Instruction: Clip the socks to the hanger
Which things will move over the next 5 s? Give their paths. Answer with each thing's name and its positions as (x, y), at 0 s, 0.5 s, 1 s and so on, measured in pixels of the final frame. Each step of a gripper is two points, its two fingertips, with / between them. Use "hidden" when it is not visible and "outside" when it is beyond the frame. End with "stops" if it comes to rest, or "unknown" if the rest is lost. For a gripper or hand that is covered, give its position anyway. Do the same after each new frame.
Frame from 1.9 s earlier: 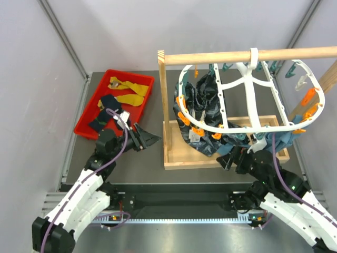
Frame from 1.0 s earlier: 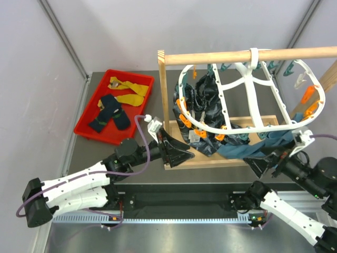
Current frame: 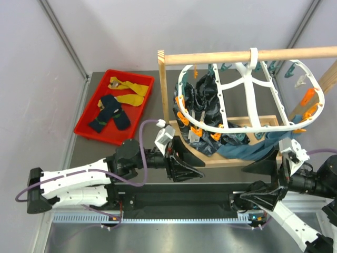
white oval clip hanger: (251, 93) (251, 95) (252, 96) (250, 92) (250, 89) (250, 92) (250, 91) (249, 92) (248, 89) (245, 80) (244, 81)
wooden hanging rack: (243, 108) (243, 108) (243, 108) (243, 108) (243, 107) (243, 107) (243, 107) (243, 107) (243, 103) (242, 96) (242, 96)
dark patterned garment: (205, 117) (205, 118) (204, 119) (205, 117) (204, 116) (204, 117) (205, 116) (205, 116) (205, 114) (206, 106) (207, 106)
blue cloth: (263, 143) (263, 143) (263, 143) (263, 143) (263, 142) (263, 143) (263, 144) (263, 145) (262, 142) (258, 135) (258, 135)
robot's left gripper: (205, 165)/(205, 174) (216, 147)/(223, 158) (214, 137)/(222, 148) (199, 143)/(205, 154) (199, 141)/(206, 152) (192, 139)/(201, 146) (173, 158)/(179, 160) (176, 170)/(176, 170) (174, 164)/(174, 164) (174, 153)/(174, 153) (192, 156)/(194, 157)
robot's right gripper: (241, 192)/(242, 168) (232, 156)/(238, 146) (234, 160)/(238, 146) (236, 189)/(237, 165) (242, 189)/(237, 164) (228, 179)/(233, 162) (246, 188)/(251, 161) (251, 179)/(260, 153) (247, 175)/(257, 151) (243, 152)/(257, 135) (243, 137)/(258, 124)

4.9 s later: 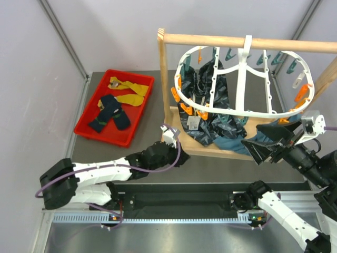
white oval clip hanger: (244, 81) (245, 80) (245, 80) (245, 80) (245, 80) (245, 80) (245, 78) (244, 75) (245, 74) stops
robot's left gripper: (188, 156)/(190, 156) (213, 137)/(216, 142) (223, 127)/(229, 138) (225, 114)/(234, 124) (229, 115)/(235, 123) (235, 120)/(236, 122) (233, 121)/(235, 123) (233, 122)/(235, 123) (235, 122)/(238, 124) (235, 123)/(238, 125) (210, 126)/(221, 134)
robot's right gripper: (243, 138)/(257, 125) (241, 139)/(252, 124) (237, 140)/(246, 125) (232, 140)/(240, 126) (229, 134)/(236, 123) (230, 130)/(237, 121) (233, 124)/(242, 116) (228, 119)/(236, 113) (230, 114)/(237, 111) (237, 110)/(238, 110) (235, 111)/(236, 111)

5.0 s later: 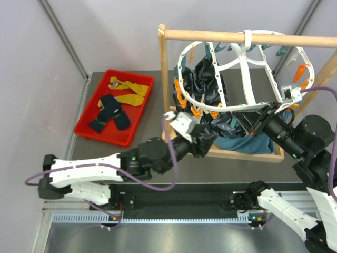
navy Santa sock: (104, 117) (104, 117) (104, 117) (104, 117) (105, 116) (106, 116) (107, 115) (114, 112) (129, 120) (160, 145) (190, 158)
robot's left gripper: (206, 126)/(217, 134) (150, 134)/(160, 135) (116, 121)/(123, 118) (113, 111)/(121, 109) (113, 105)/(119, 105) (114, 101)/(117, 101) (112, 103)/(115, 102) (113, 101)/(113, 101) (123, 100)/(123, 100) (160, 130)/(160, 130) (196, 149)/(196, 149)

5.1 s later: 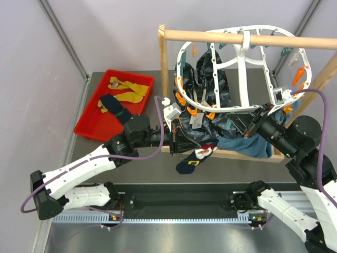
navy Santa sock: (196, 157) (204, 150) (210, 157) (209, 154) (209, 151) (210, 148) (213, 149) (213, 150) (212, 150) (215, 149) (218, 146)
robot's left gripper: (201, 146)/(201, 146) (210, 135)/(210, 135) (218, 144)/(218, 144) (217, 137)/(217, 137) (215, 137)/(215, 137) (217, 131)/(217, 131) (219, 132)/(219, 132) (220, 133)/(220, 133) (220, 132)/(220, 132) (225, 131)/(225, 131) (226, 130)/(226, 130)

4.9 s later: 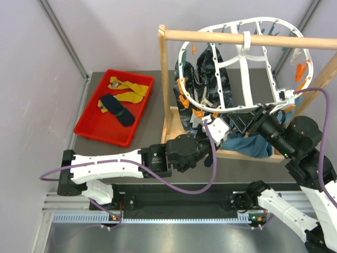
navy Santa sock: (217, 147) (222, 144) (233, 143) (239, 142) (242, 139) (250, 144) (243, 136) (238, 142) (240, 142) (241, 143) (247, 139)
white oval clip hanger: (245, 66) (244, 69) (244, 76) (244, 77) (246, 80) (247, 84) (248, 79) stops
dark patterned garment: (206, 100) (204, 102) (200, 106) (199, 107) (200, 109) (200, 111) (200, 109) stops
robot's left gripper: (226, 130)/(226, 130) (224, 128)/(229, 134) (195, 128)/(202, 136) (206, 139)/(215, 152) (210, 142)/(219, 155) (212, 141)/(221, 155) (212, 140)/(221, 152) (211, 140)/(218, 148) (216, 138)/(222, 146) (220, 133)/(229, 146) (224, 134)/(232, 147)
robot's right gripper: (230, 113)/(234, 113) (229, 117)/(237, 116) (233, 128)/(249, 121) (236, 130)/(255, 123) (240, 126)/(259, 117) (244, 117)/(261, 111) (240, 122)/(257, 115) (242, 142)/(257, 128) (237, 152)/(249, 135) (243, 153)/(256, 135) (235, 144)/(249, 130)

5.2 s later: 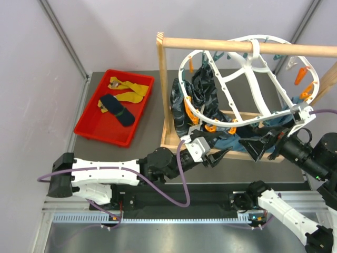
navy Santa sock: (249, 136) (253, 139) (254, 141) (241, 143) stops
robot's left gripper: (224, 133)/(232, 146) (227, 132)/(236, 145) (236, 138)/(243, 153) (232, 135)/(238, 145) (221, 137)/(226, 145) (222, 140)/(228, 149) (226, 136)/(234, 150) (226, 128)/(237, 142) (227, 125)/(238, 139) (235, 129)/(237, 131) (238, 131)/(240, 134)
robot's right gripper: (240, 138)/(258, 129) (247, 146)/(266, 135) (245, 158)/(259, 139) (242, 160)/(252, 139) (237, 160)/(242, 140) (235, 159)/(239, 140) (234, 159)/(238, 140) (234, 159)/(238, 140) (234, 156)/(238, 139) (232, 144)/(238, 133) (232, 138)/(238, 129)

